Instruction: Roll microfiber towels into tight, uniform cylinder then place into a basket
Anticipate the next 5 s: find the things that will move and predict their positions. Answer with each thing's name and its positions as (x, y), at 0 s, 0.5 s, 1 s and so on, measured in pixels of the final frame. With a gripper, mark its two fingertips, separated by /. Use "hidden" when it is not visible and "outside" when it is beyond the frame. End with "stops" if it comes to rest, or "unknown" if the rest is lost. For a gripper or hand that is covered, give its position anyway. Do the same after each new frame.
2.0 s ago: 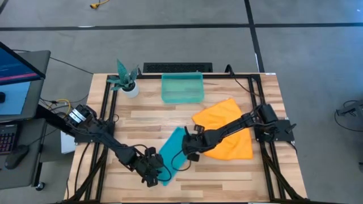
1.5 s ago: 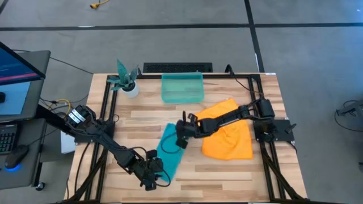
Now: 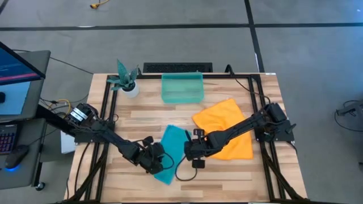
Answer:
teal microfiber towel: (171, 154) (170, 154) (171, 156) (171, 156) (170, 156) (170, 156) (169, 152) (169, 139) (169, 140) stops
robot's left gripper: (162, 151)/(164, 156) (157, 150)/(160, 153) (165, 156)/(167, 161) (154, 149)/(157, 154) (151, 147)/(154, 152) (151, 147)/(154, 152) (151, 147)/(154, 151) (152, 146)/(154, 151) (151, 147)/(154, 152) (151, 148)/(154, 155) (154, 159)/(154, 166)
robot's right gripper: (192, 151)/(192, 147) (194, 149)/(194, 145) (193, 149)/(193, 145) (184, 150)/(185, 146) (182, 146)/(182, 143) (182, 144)/(183, 141) (181, 140)/(182, 137) (182, 131)/(182, 128) (181, 135)/(181, 132) (185, 143)/(185, 140) (188, 149)/(188, 145)

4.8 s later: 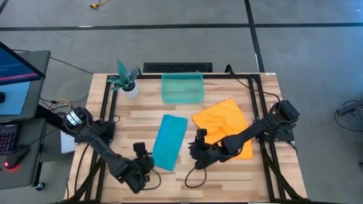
teal microfiber towel: (170, 142) (170, 142) (170, 142) (169, 143) (170, 142) (171, 141) (171, 141) (171, 140) (168, 139) (168, 143) (170, 150)
robot's left gripper: (152, 154)/(154, 162) (155, 158)/(155, 166) (156, 156)/(156, 164) (156, 162)/(156, 165) (163, 161)/(163, 161) (164, 160)/(164, 160) (163, 160)/(164, 160) (163, 160)/(163, 161) (161, 162)/(161, 162) (161, 165)/(161, 166) (159, 170)/(159, 171)
robot's right gripper: (189, 147)/(189, 143) (188, 150)/(188, 146) (188, 149)/(188, 145) (189, 158)/(188, 154) (187, 165)/(186, 161) (183, 171)/(180, 163) (179, 170)/(175, 161) (179, 165)/(177, 160) (180, 162)/(179, 161) (180, 165)/(180, 165) (180, 174)/(180, 174)

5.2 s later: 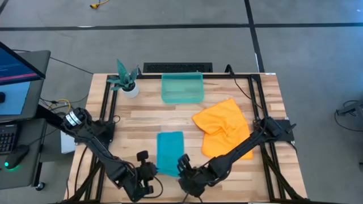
teal microfiber towel: (170, 154) (170, 150) (169, 141) (168, 137) (170, 143) (173, 152) (174, 156) (175, 156) (175, 154) (174, 151) (174, 150)
robot's left gripper: (158, 170)/(158, 170) (160, 159)/(160, 159) (161, 142)/(161, 143) (158, 139)/(159, 140) (158, 156)/(159, 157) (158, 162)/(158, 162) (158, 165)/(158, 166) (158, 161)/(159, 165) (154, 148)/(155, 153) (153, 139)/(155, 143) (156, 145)/(157, 149)
robot's right gripper: (180, 177)/(180, 176) (181, 162)/(181, 162) (181, 140)/(181, 139) (181, 137)/(181, 137) (177, 162)/(177, 162) (177, 160)/(177, 160) (183, 170)/(183, 170) (184, 170)/(184, 170) (183, 160)/(183, 160) (181, 146)/(181, 146) (182, 137)/(182, 137)

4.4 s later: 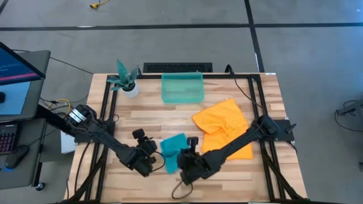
robot's left gripper: (153, 138)/(155, 142) (155, 145)/(156, 149) (164, 144)/(165, 148) (167, 142)/(168, 146) (169, 142)/(170, 146) (164, 141)/(165, 145) (170, 142)/(171, 146) (165, 142)/(167, 146) stops
robot's right gripper: (181, 149)/(181, 149) (182, 138)/(182, 138) (181, 134)/(181, 134) (179, 137)/(179, 134) (180, 137)/(181, 132) (192, 145)/(192, 141) (188, 147)/(188, 143) (182, 148)/(181, 144) (180, 148)/(180, 144) (178, 144)/(178, 140) (178, 144)/(178, 140)

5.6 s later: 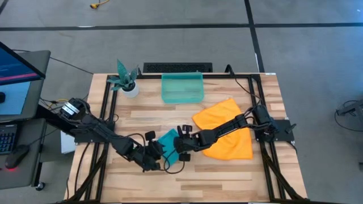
robot's left gripper: (166, 147)/(166, 151) (168, 148)/(168, 152) (166, 139)/(166, 143) (169, 149)/(169, 153) stops
robot's right gripper: (178, 144)/(178, 140) (177, 142)/(178, 139) (177, 145)/(178, 142) (178, 143)/(179, 139) (178, 143)/(180, 140) (180, 143)/(181, 139) (182, 140)/(183, 137) (183, 150)/(183, 146) stops

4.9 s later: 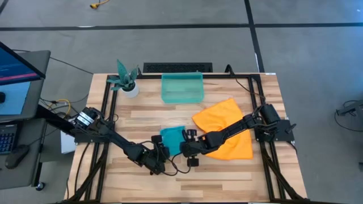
robot's left gripper: (167, 149)/(167, 154) (165, 147)/(166, 154) (158, 155)/(158, 162) (157, 166)/(157, 174) (154, 163)/(154, 171) (157, 162)/(157, 170) (159, 159)/(160, 166) (161, 160)/(161, 167) (161, 156)/(161, 162) (161, 152)/(162, 159) (161, 153)/(161, 157)
robot's right gripper: (184, 150)/(184, 146) (186, 148)/(186, 144) (196, 150)/(196, 146) (190, 158)/(189, 154) (191, 166)/(190, 162) (194, 169)/(192, 164) (191, 170)/(189, 164) (184, 163)/(183, 159) (182, 158)/(181, 154) stops

